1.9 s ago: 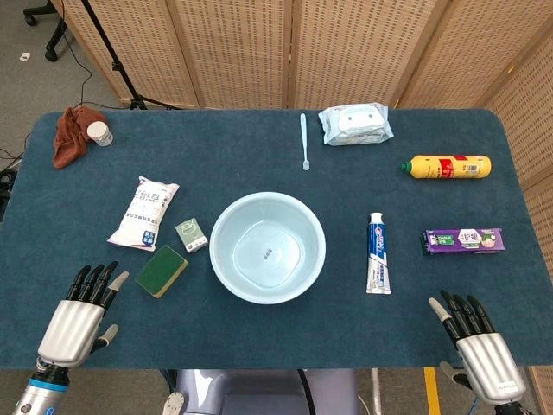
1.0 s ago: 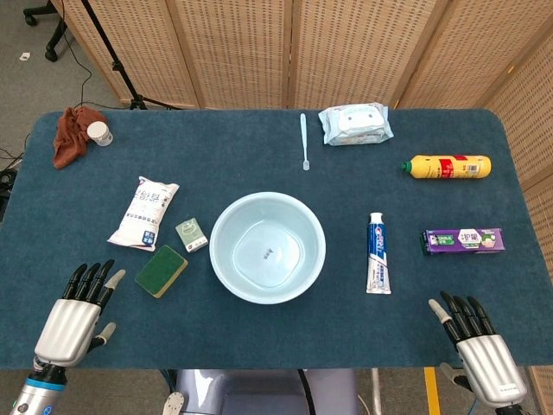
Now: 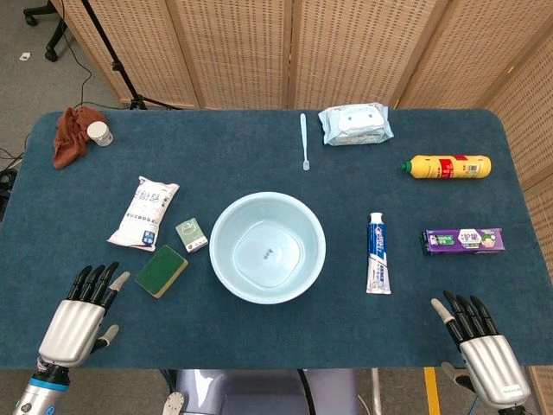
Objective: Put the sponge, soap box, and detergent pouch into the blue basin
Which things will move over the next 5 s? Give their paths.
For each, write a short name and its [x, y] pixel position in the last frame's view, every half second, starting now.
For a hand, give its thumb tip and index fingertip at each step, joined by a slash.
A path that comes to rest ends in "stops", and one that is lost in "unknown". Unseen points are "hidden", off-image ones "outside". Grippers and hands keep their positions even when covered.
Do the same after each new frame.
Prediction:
green and yellow sponge: [162, 271] [162, 271] [162, 271] [162, 271] [162, 271] [162, 269] [164, 262] [160, 254] [158, 234] [191, 225] [236, 231]
left robot hand: [117, 327]/[128, 274] [118, 316]/[134, 263] [124, 305]/[144, 253] [131, 300]/[155, 249] [139, 297]/[167, 248] [145, 299]/[175, 247] [149, 283]/[171, 242] [150, 271]/[167, 237] [147, 253]/[162, 216] [176, 247]/[193, 207] [221, 253]/[238, 214]
right robot hand: [443, 364]/[433, 300] [444, 363]/[434, 300] [445, 362]/[435, 298] [444, 361]/[435, 298] [444, 360]/[436, 297] [446, 358]/[438, 296] [446, 358]/[439, 296] [446, 358]/[440, 295] [447, 358]/[440, 295] [448, 357]/[443, 294] [452, 356]/[450, 292]

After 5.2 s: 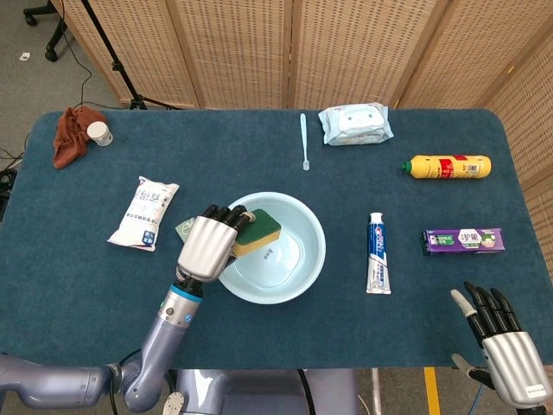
green and yellow sponge: [251, 234] [260, 241] [267, 239] stops
small green and white soap box: [192, 235] [192, 235] [192, 235] [192, 235] [192, 235] [192, 235] [192, 235] [192, 235] [192, 234] [191, 233] [188, 223]
left robot hand: [237, 256]/[254, 217] [240, 261]/[257, 220] [222, 255]/[238, 210] [180, 252]/[193, 202] [156, 255]/[169, 205] [166, 256]/[181, 210] [180, 252]/[194, 208] [189, 251]/[201, 209] [189, 251]/[200, 213] [187, 248]/[196, 216] [184, 238]/[193, 206]

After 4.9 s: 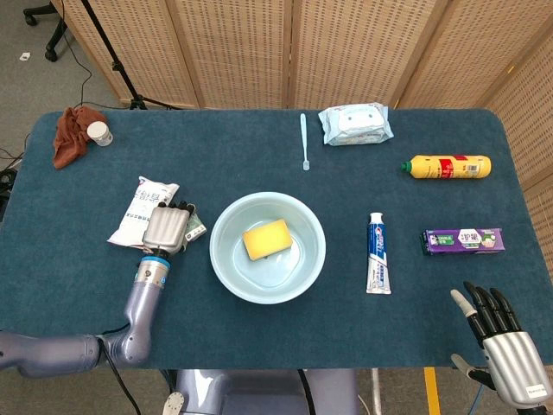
small green and white soap box: [189, 226] [181, 208] [194, 194] [249, 228] [265, 259] [277, 276] stops
left robot hand: [186, 240]/[194, 208] [175, 223]/[183, 190] [187, 213]/[194, 177] [239, 247]/[252, 214] [255, 267]/[272, 225] [236, 260]/[252, 214] [179, 247]/[192, 195] [124, 246]/[134, 189] [114, 253]/[125, 198] [114, 256]/[129, 204] [116, 254]/[130, 202]

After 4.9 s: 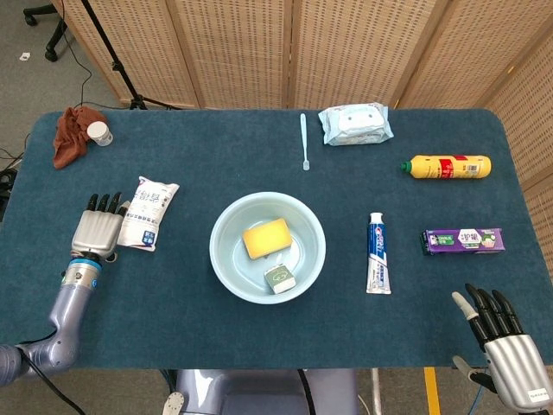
white detergent pouch: [145, 214] [145, 214] [145, 214] [146, 212] [148, 206] [151, 198] [152, 188] [146, 184] [144, 175] [165, 174] [203, 171]
left robot hand: [115, 254]/[129, 202] [119, 253]/[133, 202] [125, 249]/[138, 200] [128, 244]/[141, 196] [132, 235]/[142, 197] [134, 224]/[142, 194] [135, 213]/[141, 187] [131, 198]/[134, 175] [128, 188]/[129, 162] [147, 182]/[149, 155] [181, 178]/[184, 150]

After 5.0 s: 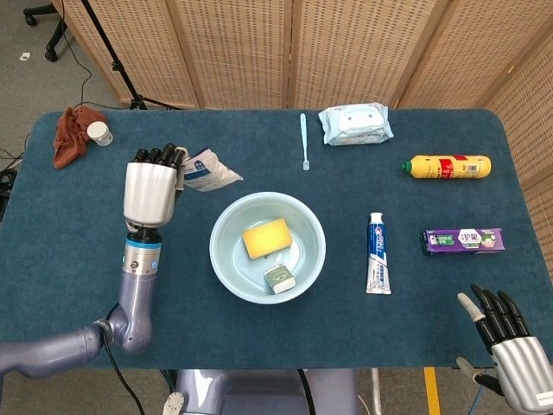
white detergent pouch: [203, 171] [252, 200] [277, 223] [275, 233] [270, 238] [264, 268] [263, 275] stops
left robot hand: [181, 178]/[184, 150] [227, 205]/[234, 178] [253, 229]/[262, 201] [258, 236]/[268, 207] [240, 219]/[247, 183] [204, 206]/[208, 165] [164, 239]/[171, 191] [124, 289]/[134, 237] [105, 308]/[110, 256] stops
right robot hand: [458, 359]/[459, 295] [459, 359]/[459, 294] [460, 358]/[463, 293] [460, 358]/[464, 294] [459, 358]/[461, 294] [456, 359]/[456, 295] [455, 360]/[454, 296] [456, 358]/[455, 294] [453, 358]/[451, 295] stops

